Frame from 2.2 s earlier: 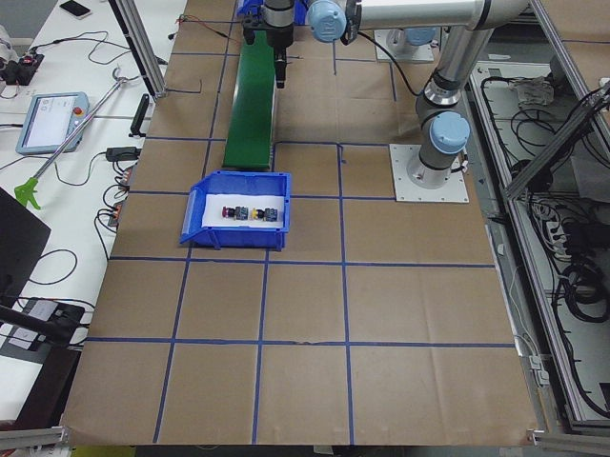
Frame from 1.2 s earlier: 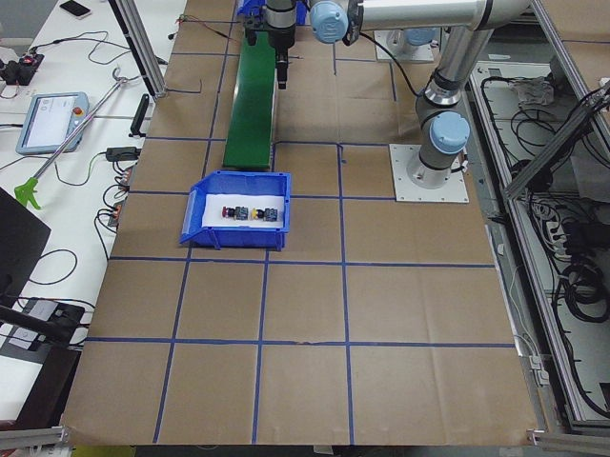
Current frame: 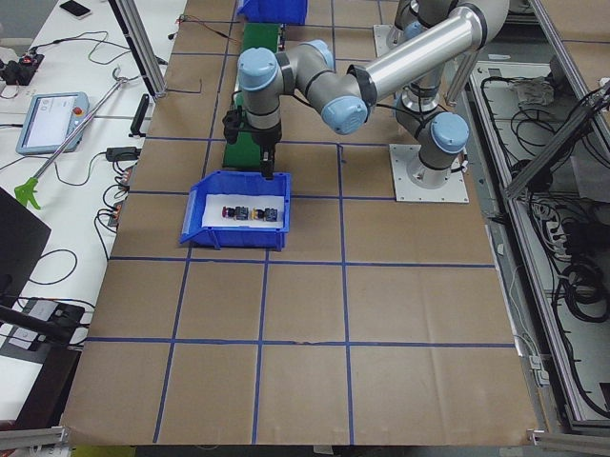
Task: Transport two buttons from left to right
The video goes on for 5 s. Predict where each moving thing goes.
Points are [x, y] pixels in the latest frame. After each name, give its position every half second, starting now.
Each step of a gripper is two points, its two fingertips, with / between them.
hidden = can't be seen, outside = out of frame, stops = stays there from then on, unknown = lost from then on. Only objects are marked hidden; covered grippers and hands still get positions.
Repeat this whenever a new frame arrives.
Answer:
yellow push button: [264, 214] [264, 214] [264, 214] [264, 214] [264, 214] [263, 211] [260, 203] [253, 182] [247, 154] [241, 126] [244, 127]
robot's left gripper: [270, 178]/[272, 153] [259, 203]/[262, 177] [256, 217]/[258, 192] [263, 225]/[265, 202] [265, 225]/[267, 204] [264, 220]/[264, 210] [259, 207]/[260, 196] [253, 191]/[254, 180] [242, 149]/[242, 140] [243, 130]/[242, 122] [249, 134]/[248, 126]

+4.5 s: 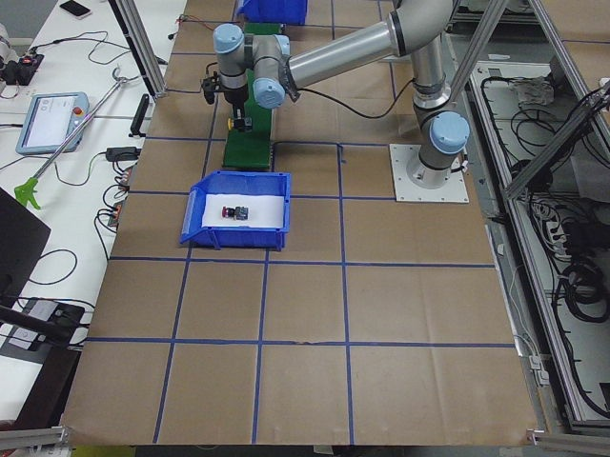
yellow push button: [240, 124] [245, 127] [247, 127] [248, 124] [249, 120] [250, 115] [250, 111] [251, 106] [251, 102] [251, 98] hidden
robot's left gripper: [243, 130]/[242, 122] [249, 134]/[248, 126] [247, 137]/[245, 123] [239, 120]/[239, 101] [235, 111]/[235, 91] [231, 151]/[231, 128] [233, 193]/[236, 168] [230, 211]/[234, 187] [230, 221]/[234, 197] [234, 225]/[238, 201] [235, 221]/[236, 209]

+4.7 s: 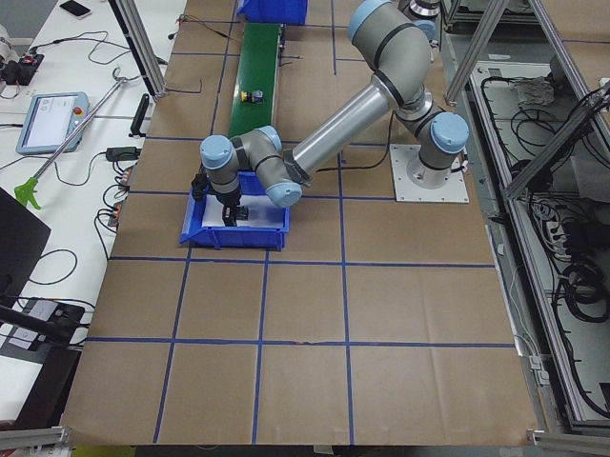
yellow push button: [252, 96] hidden hidden hidden hidden hidden [255, 72] hidden hidden hidden hidden
red push button: [235, 212] [236, 202] [237, 192] [238, 181] [237, 164] [240, 140] [243, 121] [246, 131] [247, 137] [248, 135] [249, 130]
robot's left gripper: [234, 224]/[237, 202] [233, 220]/[235, 209] [230, 212]/[232, 201] [239, 189]/[241, 178] [237, 170]/[238, 159] [239, 137]/[239, 128] [246, 128]/[245, 119] [248, 139]/[248, 130] [249, 144]/[248, 133] [245, 134]/[243, 115] [254, 108]/[253, 88]
robot's right gripper: outside [299, 0]/outside [298, 0]/outside [297, 1]/outside [293, 4]/outside [283, 11]/outside [274, 15]/[275, 4] [265, 21]/[266, 9] [256, 20]/[258, 10] [257, 25]/[257, 17] [258, 35]/[259, 27]

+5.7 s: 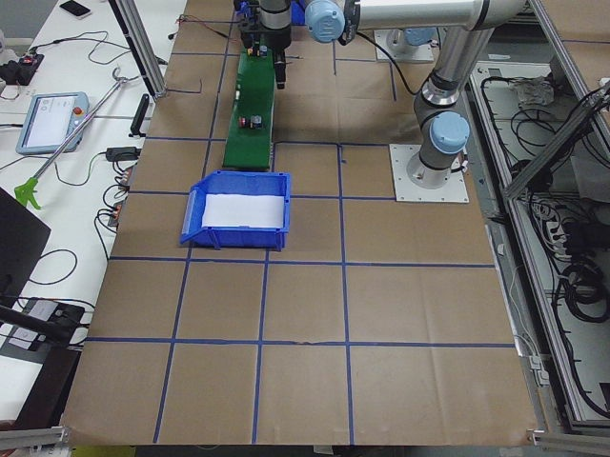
red push button: [250, 122] [250, 118] [251, 114] [251, 109] [252, 105] [253, 101] [253, 97] [254, 92] [254, 88] [255, 85] [255, 81]
robot's right gripper: [258, 49]/[260, 40] [261, 53]/[263, 44] [265, 45]/[266, 39] [263, 5]/outside outside outside outside [292, 5]/[292, 0] [294, 6]/[294, 0] [292, 2]/outside outside

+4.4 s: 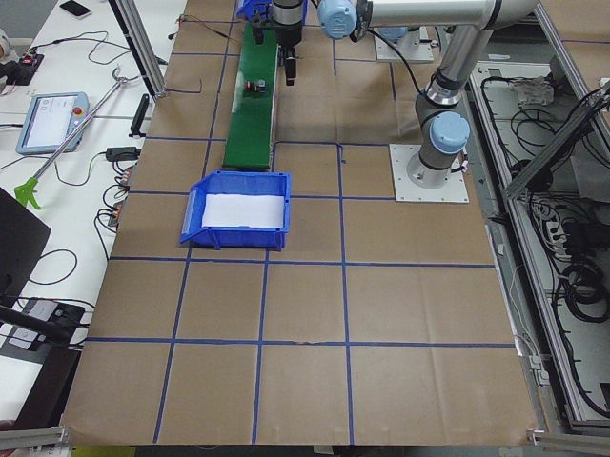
red push button: [254, 86] [255, 82] [255, 77] [256, 73] [256, 69] [256, 66] [257, 62] [257, 59] [258, 56] [258, 52] [259, 48]
robot's right gripper: [292, 4]/outside outside outside outside outside outside [268, 7]/outside [264, 25]/[266, 12] [262, 38]/[264, 26] [260, 49]/[262, 37] [260, 55]/[262, 44]

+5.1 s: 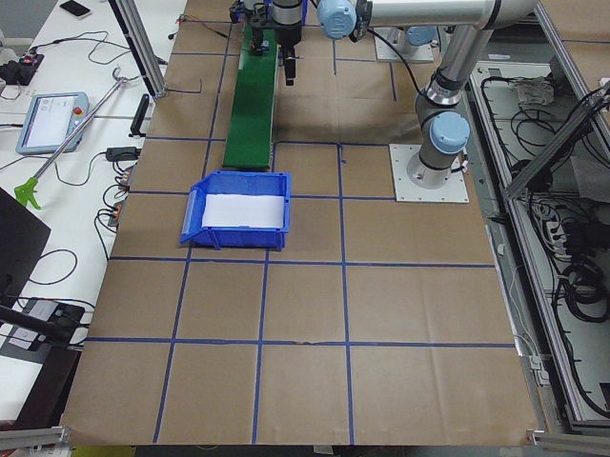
robot's right gripper: [261, 55]/[263, 43] [266, 33]/[267, 27] outside outside outside outside [272, 4]/[271, 0] [269, 5]/outside outside outside outside

